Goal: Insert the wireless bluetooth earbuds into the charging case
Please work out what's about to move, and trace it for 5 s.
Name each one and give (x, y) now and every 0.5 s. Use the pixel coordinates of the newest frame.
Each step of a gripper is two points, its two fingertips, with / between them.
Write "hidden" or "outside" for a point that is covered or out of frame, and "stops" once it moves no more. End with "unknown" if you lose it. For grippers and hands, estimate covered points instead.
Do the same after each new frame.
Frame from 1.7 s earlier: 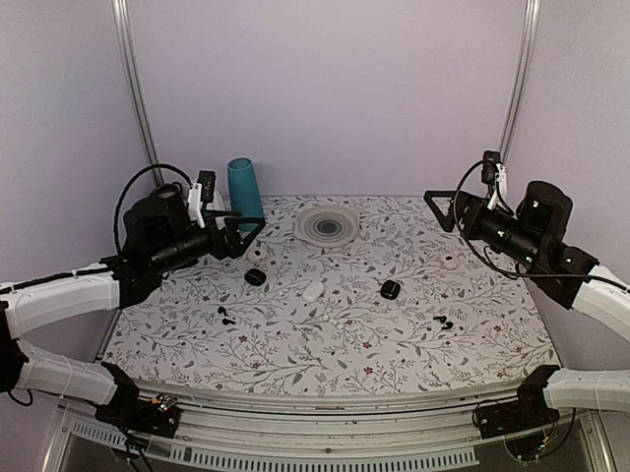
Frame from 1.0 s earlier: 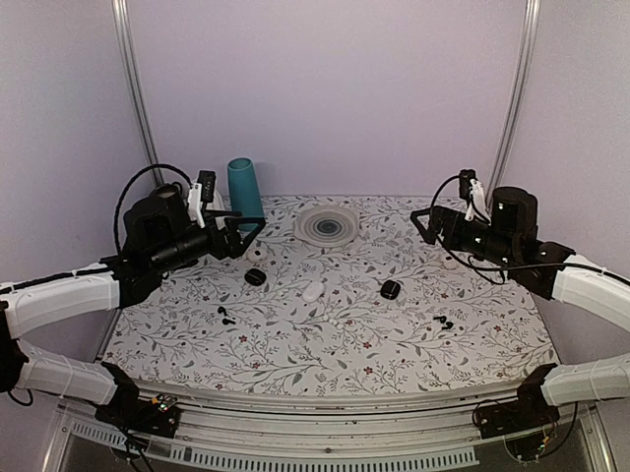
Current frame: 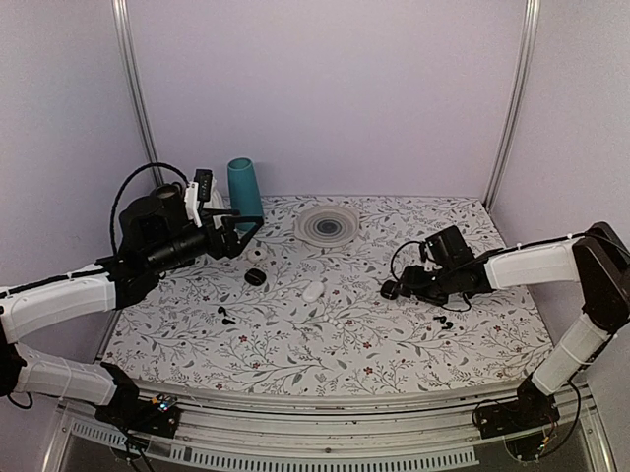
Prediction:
black charging case: (391, 289) (387, 289) hidden hidden hidden (345, 269) (334, 266) (331, 262) (331, 261) (329, 257) (326, 249)
robot's left gripper: (241, 214)/(262, 221) (239, 214)/(260, 221) (241, 221)/(262, 226) (251, 245)/(274, 242) (269, 262)/(290, 255) (294, 265)/(308, 256) (317, 267)/(325, 262) (323, 271)/(330, 267) (327, 268)/(331, 265) (328, 264)/(330, 263) (314, 240)/(314, 241)
robot's right gripper: (395, 288)/(416, 294) (380, 289)/(399, 294) (370, 291)/(390, 291) (373, 291)/(391, 289) (370, 290)/(386, 286) (338, 280)/(352, 270) (329, 277)/(343, 264) (327, 276)/(341, 262) (326, 277)/(340, 262) (323, 281)/(352, 255) (339, 256)/(362, 240)

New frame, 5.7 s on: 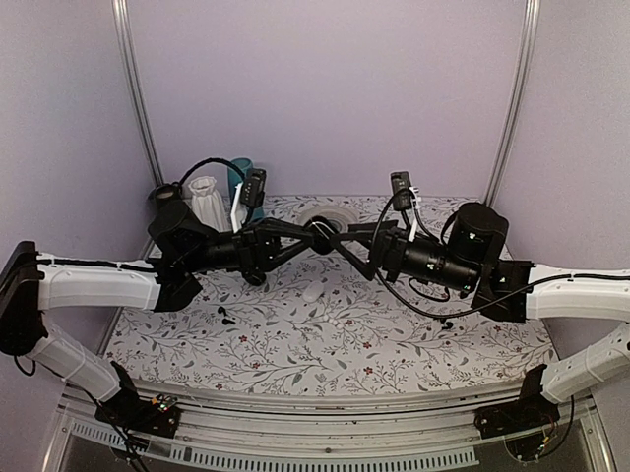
black charging case: (321, 235) (325, 235) (328, 239) (329, 239) (328, 239) (327, 239) (327, 238) (333, 233) (335, 239) (335, 244) (336, 246)
robot's left gripper: (315, 236)/(313, 239) (316, 240)/(314, 243) (318, 241)/(316, 244) (318, 242)/(316, 245) (319, 241)/(316, 245) (319, 241)/(317, 245) (320, 242)/(317, 247) (317, 236)/(313, 257) (328, 244)/(327, 262) (333, 256)/(331, 272) (333, 253)/(331, 269)
robot's right gripper: (332, 239)/(350, 230) (347, 226)/(369, 219) (358, 224)/(377, 215) (345, 237)/(355, 226) (340, 235)/(346, 229) (337, 235)/(340, 231) (336, 234)/(338, 233) (345, 215)/(347, 212) (344, 228)/(346, 224) (344, 235)/(345, 231) (343, 236)/(345, 232)

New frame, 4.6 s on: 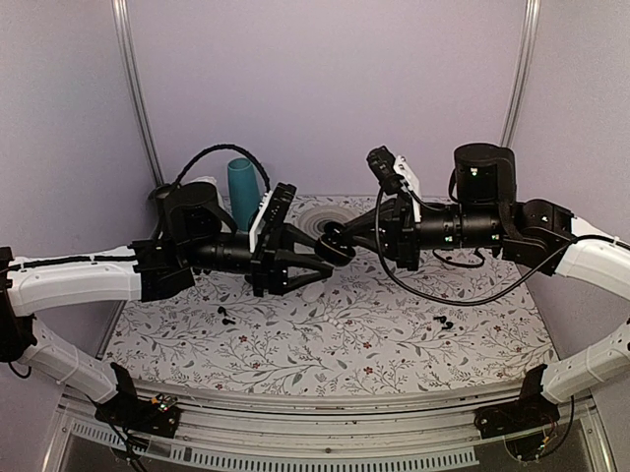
black charging case: (336, 245) (336, 247) (336, 247) (336, 247) (333, 248) (329, 251) (324, 253) (314, 243) stops
robot's left gripper: (333, 256)/(331, 272) (332, 253)/(331, 268) (332, 255)/(331, 264) (333, 250)/(331, 264) (331, 258)/(331, 267) (324, 261)/(324, 269) (318, 257)/(320, 264) (307, 248)/(309, 255) stops
robot's right gripper: (344, 234)/(345, 231) (343, 236)/(345, 233) (343, 236)/(344, 233) (343, 236)/(344, 233) (341, 238)/(346, 227) (341, 249)/(349, 235) (344, 244)/(355, 229) (413, 268)/(429, 271) (443, 306)/(458, 316) (443, 309)/(458, 319) (444, 313)/(455, 321)

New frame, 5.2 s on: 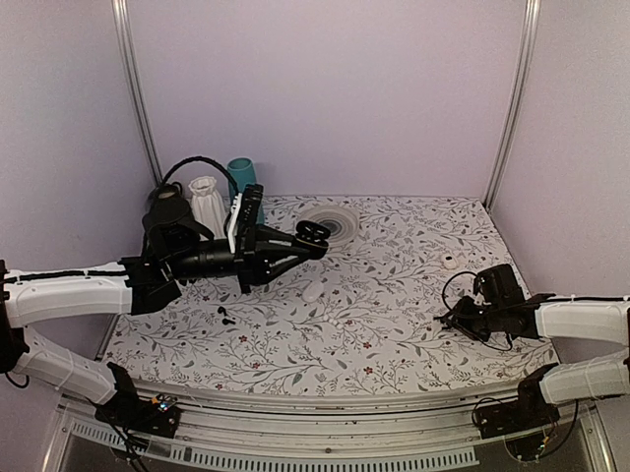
robot's right gripper: (446, 316)/(456, 323) (449, 321)/(455, 324) (443, 319)/(448, 321) (437, 317)/(446, 319) (436, 319)/(445, 321) (434, 318)/(443, 319) (433, 319)/(442, 319) (432, 322)/(442, 322) (432, 322)/(440, 322) (433, 324)/(438, 324) (419, 294)/(425, 294)

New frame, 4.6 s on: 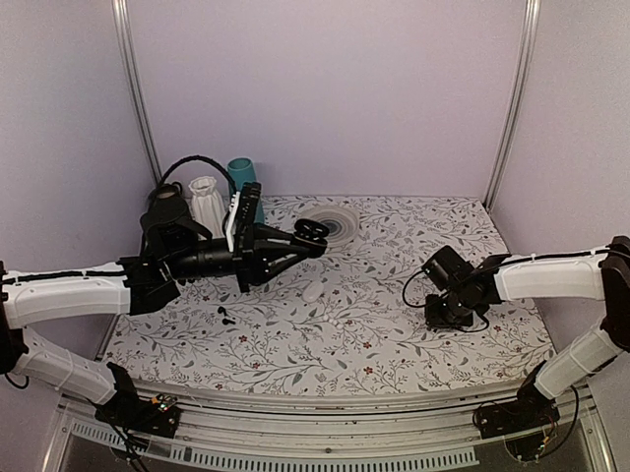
black charging case: (310, 238) (310, 235) (311, 233) (314, 234) (318, 227) (317, 223) (317, 221) stops
robot's left gripper: (304, 243)/(306, 250) (305, 240)/(307, 246) (305, 235)/(308, 239) (310, 242)/(313, 246) (314, 233)/(316, 237) (315, 228)/(316, 232) (315, 228)/(316, 231) (313, 225)/(314, 228) (312, 225)/(313, 228) (311, 224)/(312, 229) (309, 226)/(310, 232)
robot's right gripper: (432, 321)/(438, 321) (409, 274)/(415, 275) (372, 225)/(379, 224) (347, 201)/(354, 199) (337, 191)/(343, 189) (329, 205)/(336, 201) (326, 206)/(333, 203) (322, 209)/(331, 204) (316, 210)/(331, 203) (315, 212)/(336, 203) (338, 195)/(357, 190)

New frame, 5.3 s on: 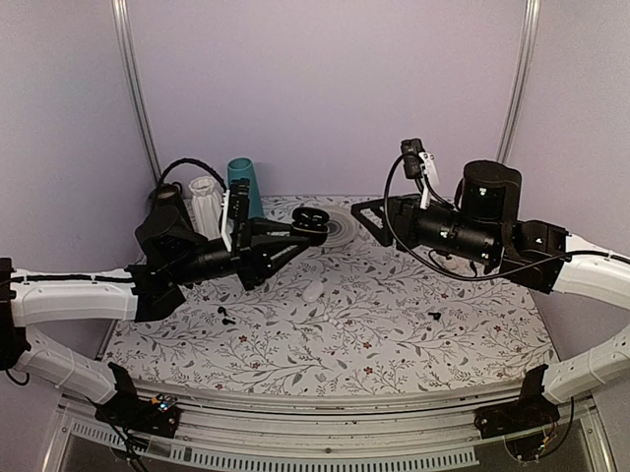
black charging case: (310, 226) (303, 235) (294, 231) (292, 230) (287, 227) stops
robot's left gripper: (306, 233)/(307, 241) (300, 241)/(303, 250) (290, 238)/(294, 247) (290, 238)/(294, 247) (283, 234)/(287, 243) stops
robot's right gripper: (354, 207)/(372, 205) (405, 227)/(423, 232) (430, 286)/(447, 292) (436, 312)/(448, 317) (436, 313)/(448, 317) (437, 308)/(447, 311) (433, 310)/(442, 311) (424, 310)/(428, 310) (409, 309)/(424, 308) (412, 315)/(431, 314) (424, 315)/(444, 315)

